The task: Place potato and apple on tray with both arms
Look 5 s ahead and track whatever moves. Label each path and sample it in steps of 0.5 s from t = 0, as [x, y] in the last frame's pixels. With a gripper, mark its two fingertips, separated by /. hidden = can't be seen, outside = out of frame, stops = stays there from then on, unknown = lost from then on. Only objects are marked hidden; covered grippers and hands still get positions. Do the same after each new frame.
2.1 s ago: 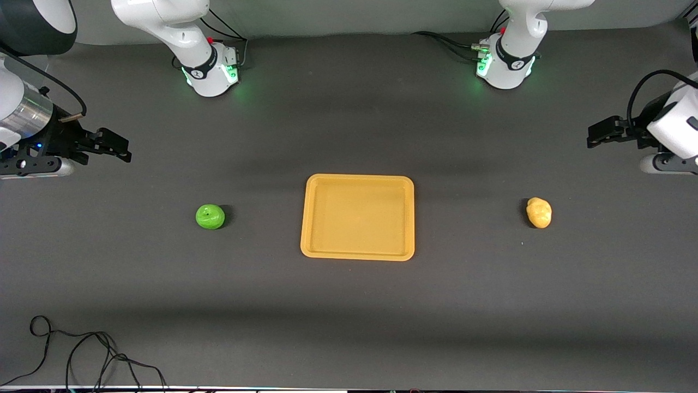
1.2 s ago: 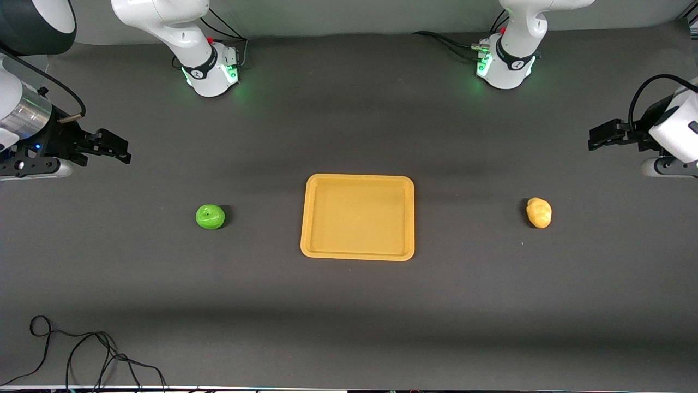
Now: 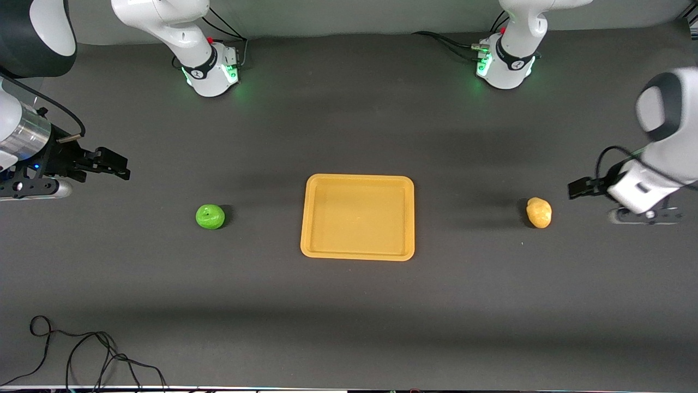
yellow potato: [539, 213] [539, 213] [539, 213] [539, 213] [544, 213] [574, 209] [584, 202] [518, 190] [420, 177] hidden hidden
robot's left gripper: [572, 196]/[610, 195] [544, 211]/[576, 211] [531, 210]/[561, 210] [526, 208]/[555, 208] [529, 209]/[550, 209] [541, 211]/[564, 211] [585, 191]/[614, 191] [503, 181]/[532, 182] [395, 166]/[422, 166] [365, 183]/[389, 183] [367, 204]/[388, 204]
robot's right gripper: [86, 178]/[126, 176] [84, 178]/[124, 176] [83, 178]/[123, 176] [84, 178]/[124, 176] [85, 178]/[125, 177] [86, 180]/[126, 178] [66, 172]/[107, 171] [45, 157]/[88, 157] [52, 161]/[95, 162] [56, 164]/[98, 164] [58, 165]/[100, 165]

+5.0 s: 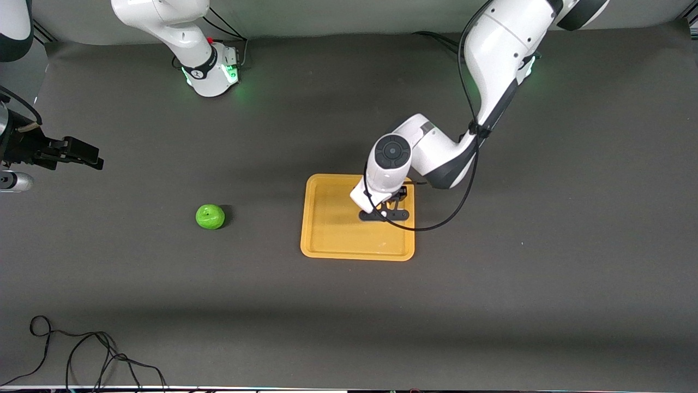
robot's left gripper: [366, 202]/[388, 202] [370, 212]/[390, 212] [366, 211]/[387, 211] [364, 212]/[389, 212] [364, 212]/[393, 212] [372, 208]/[403, 207] [434, 202]/[471, 200] [527, 196]/[568, 196] [564, 177]/[607, 179] [603, 148]/[649, 152] [586, 147]/[632, 152]
robot's right gripper: [58, 165]/[100, 165] [58, 165]/[101, 165] [59, 166]/[101, 166] [62, 166]/[104, 165] [63, 166]/[106, 165] [63, 165]/[105, 165] [62, 163]/[105, 162] [96, 197]/[134, 196] [163, 221]/[195, 219] [184, 218]/[211, 217] [194, 216]/[221, 215]

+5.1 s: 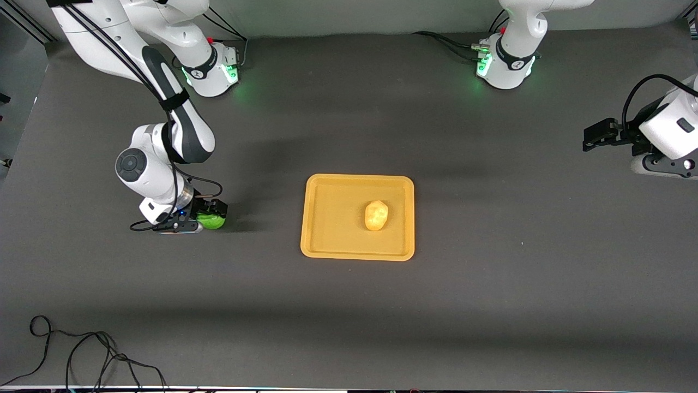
green apple: [211, 216] [214, 216] [234, 215] [293, 206] [347, 197] [352, 201] stops
robot's right gripper: [195, 216]/[222, 215] [198, 215]/[223, 214] [202, 218]/[224, 218] [283, 200]/[308, 204] [335, 190]/[358, 197] [339, 197]/[362, 204] [335, 196]/[363, 204] [287, 211]/[320, 215] [205, 206]/[240, 209] [119, 194]/[155, 191] [107, 184]/[142, 182]

